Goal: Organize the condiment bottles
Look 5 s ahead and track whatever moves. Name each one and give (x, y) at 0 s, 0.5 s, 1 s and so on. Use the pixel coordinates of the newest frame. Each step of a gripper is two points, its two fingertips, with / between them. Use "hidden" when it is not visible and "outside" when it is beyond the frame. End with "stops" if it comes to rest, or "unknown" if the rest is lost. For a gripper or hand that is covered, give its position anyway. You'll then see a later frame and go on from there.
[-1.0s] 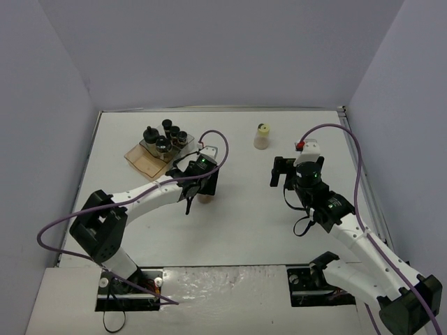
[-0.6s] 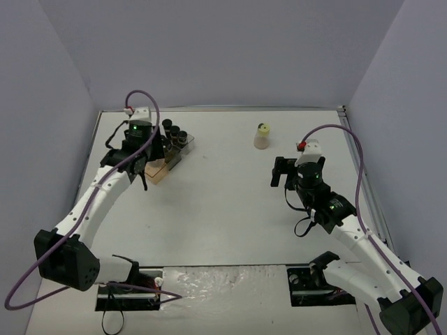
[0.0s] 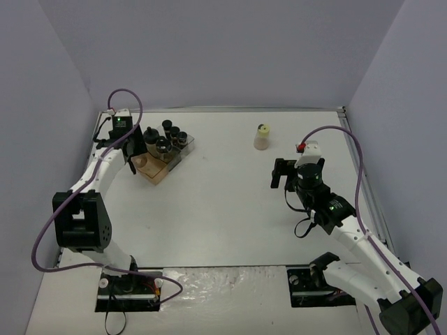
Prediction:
yellow-capped condiment bottle: (262, 136) (262, 136) (262, 136) (262, 136) (262, 136) (260, 137) (232, 165) (210, 186) stops
robot's left gripper: (131, 151)/(141, 148) (134, 148)/(143, 145) (129, 151)/(146, 147) (121, 149)/(144, 143) (139, 164)/(164, 164) (142, 179)/(166, 181) (142, 179)/(166, 181) (142, 179)/(166, 181) (155, 174)/(178, 176) (195, 169)/(217, 174) (200, 180)/(215, 182)
robot's right gripper: (274, 172)/(299, 171) (272, 173)/(298, 172) (271, 176)/(296, 175) (266, 168)/(290, 166) (256, 129)/(278, 127) (250, 136)/(266, 130) (238, 154)/(247, 149) (202, 189)/(208, 180) (216, 183)/(233, 164) (260, 178)/(287, 169) (265, 177)/(292, 170)

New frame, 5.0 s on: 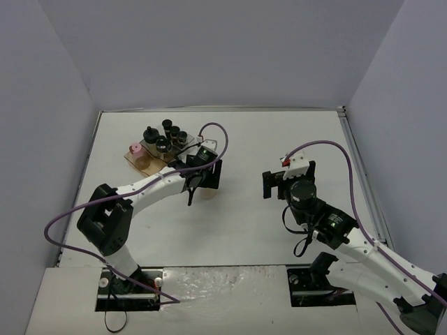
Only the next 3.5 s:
yellow-capped condiment bottle: (208, 188) (171, 168) (149, 162) (151, 164) stops
robot's left gripper: (200, 180)/(215, 182) (180, 170)/(190, 171) (143, 156)/(153, 154) (146, 156)/(156, 154) (143, 160)/(162, 157) (111, 155)/(139, 150) (104, 193)/(132, 187) (105, 196)/(133, 192)
robot's right gripper: (265, 177)/(292, 170) (265, 177)/(292, 170) (264, 177)/(291, 170) (265, 177)/(292, 170) (266, 177)/(294, 170) (278, 166)/(308, 161) (291, 167)/(321, 164) (298, 167)/(329, 166)

